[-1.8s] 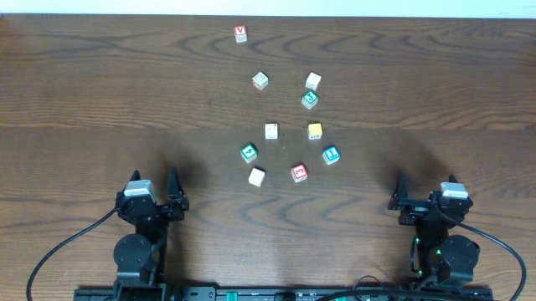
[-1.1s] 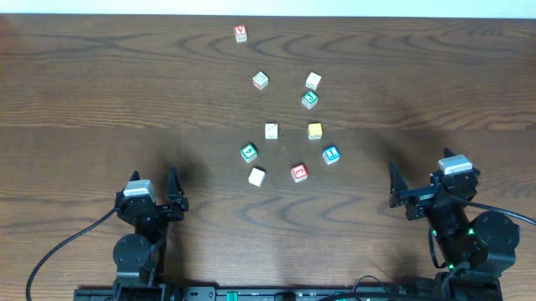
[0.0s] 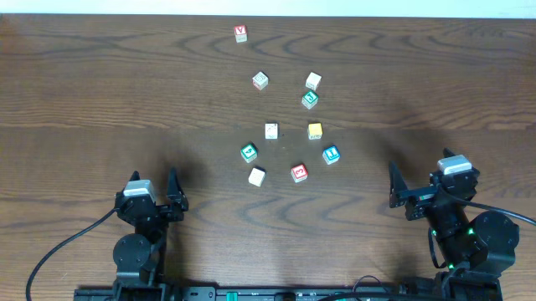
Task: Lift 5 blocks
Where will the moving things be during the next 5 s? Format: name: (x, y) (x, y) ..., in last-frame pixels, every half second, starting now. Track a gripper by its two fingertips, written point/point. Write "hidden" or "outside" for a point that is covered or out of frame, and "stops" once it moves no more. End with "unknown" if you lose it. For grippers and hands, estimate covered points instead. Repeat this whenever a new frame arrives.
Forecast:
robot's right gripper: (391, 162)/(441, 151) (391, 162)/(441, 151) (391, 162)/(441, 151) (391, 162)/(441, 151) (389, 165)/(438, 154) (377, 174)/(422, 158) (376, 169)/(422, 152) (372, 154)/(412, 142) (343, 154)/(379, 138) (320, 176)/(355, 160) (329, 192)/(366, 182)

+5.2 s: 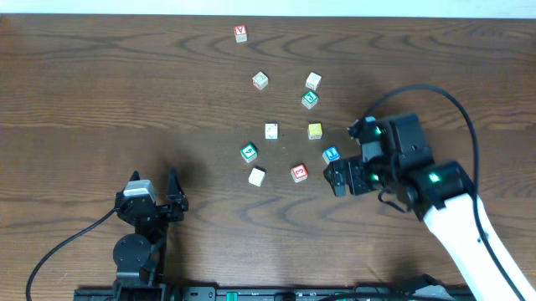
robot's right gripper: (326, 175)/(365, 166) (324, 182)/(362, 172) (319, 162)/(355, 146) (316, 160)/(349, 146) (317, 162)/(343, 151) (322, 158)/(341, 149) (324, 155)/(337, 148) (321, 157)/(340, 148) (323, 155)/(338, 148) (324, 159)/(335, 154) (322, 161)/(338, 153)

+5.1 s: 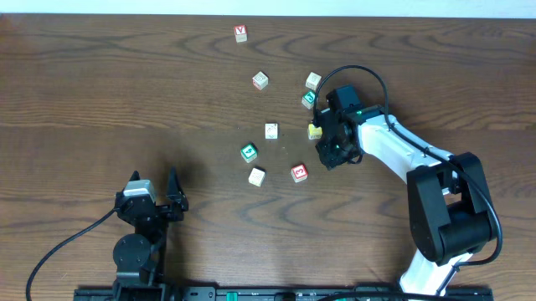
blue letter block: hidden hidden hidden hidden hidden (317, 172) (313, 174) (310, 175) stops
red number 3 block: (299, 172) (299, 172) (299, 172) (299, 172) (299, 172) (299, 172) (297, 173) (294, 175) (292, 176) (289, 174) (288, 173)
robot's right gripper: (322, 160)/(337, 153) (321, 161)/(338, 153) (321, 158)/(337, 151) (326, 160)/(335, 157) (318, 171)/(326, 168) (312, 173)/(323, 173) (308, 174)/(320, 175) (300, 179)/(315, 179) (302, 180)/(319, 179) (296, 168)/(315, 167) (319, 154)/(327, 154)

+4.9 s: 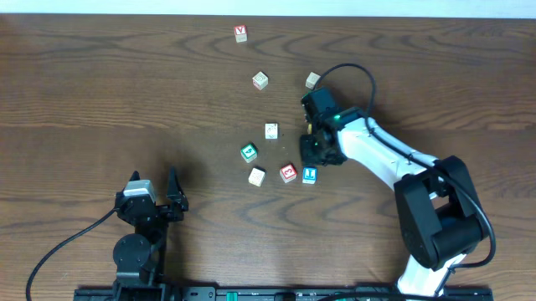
blue letter block: (309, 175) (309, 175) (302, 175) (298, 177) (295, 178) hidden hidden hidden hidden hidden hidden
robot's right gripper: (306, 157)/(323, 156) (337, 173)/(337, 173) (309, 174)/(311, 174) (308, 171)/(308, 171) (305, 175)/(305, 175) (317, 193)/(317, 193) (304, 189)/(304, 189) (297, 187)/(297, 187) (291, 186)/(291, 186) (297, 192)/(297, 192) (312, 176)/(312, 176)

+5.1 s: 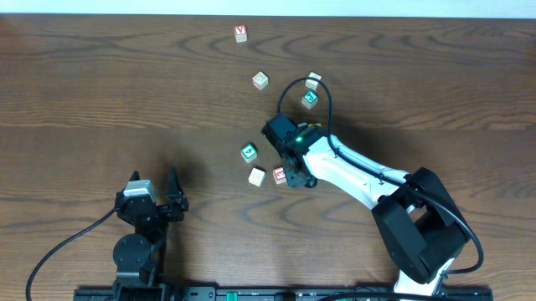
red number 3 block: (280, 175) (277, 177) (275, 177) (271, 177) (267, 177) stops
robot's right gripper: (308, 170)/(308, 170) (299, 174)/(299, 174) (298, 182)/(298, 182) (293, 184)/(293, 184) (286, 187)/(286, 187) (309, 185)/(310, 185) (312, 138)/(337, 137) (298, 131)/(323, 126) (302, 129)/(320, 127) (302, 128)/(318, 127) (315, 132)/(322, 132)

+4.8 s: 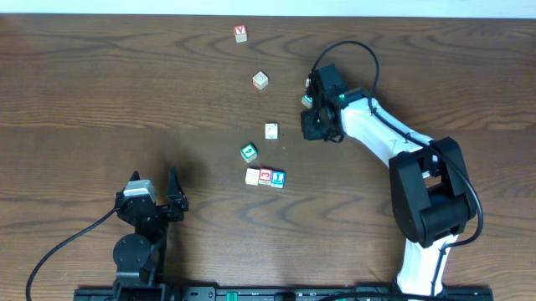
yellow block: hidden hidden (300, 170) hidden (302, 174) (306, 172) (307, 171) (306, 171) (305, 173) (298, 180) (294, 184)
robot's right gripper: (310, 130)/(317, 130) (319, 156)/(327, 155) (295, 167)/(303, 167) (298, 173)/(307, 173) (296, 174)/(309, 175) (299, 162)/(316, 163) (309, 153)/(315, 153) (323, 162)/(323, 162) (312, 161)/(312, 161) (299, 170)/(299, 170) (310, 172)/(310, 172)

